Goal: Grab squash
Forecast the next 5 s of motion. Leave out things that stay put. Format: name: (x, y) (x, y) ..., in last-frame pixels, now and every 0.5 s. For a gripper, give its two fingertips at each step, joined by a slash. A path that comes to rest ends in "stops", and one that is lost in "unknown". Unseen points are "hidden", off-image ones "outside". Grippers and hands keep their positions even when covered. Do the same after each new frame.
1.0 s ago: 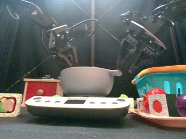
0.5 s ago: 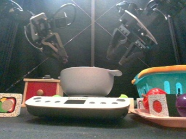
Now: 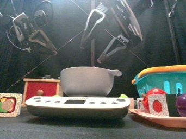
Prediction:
left gripper: (56, 53)/(54, 54) (49, 59)/(48, 60) (47, 60)/(45, 61) (47, 61)/(45, 62) (47, 61)/(45, 62) (46, 61)/(45, 62) (46, 61)/(45, 63) stops
right gripper: (82, 48)/(99, 62) (72, 52)/(86, 62) (74, 62)/(79, 65) (79, 68)/(81, 70) (86, 70)/(89, 71) (91, 69)/(96, 71) (86, 66)/(93, 68) (80, 63)/(91, 65) (75, 69)/(85, 72) (74, 73)/(84, 76) (74, 74)/(83, 76)

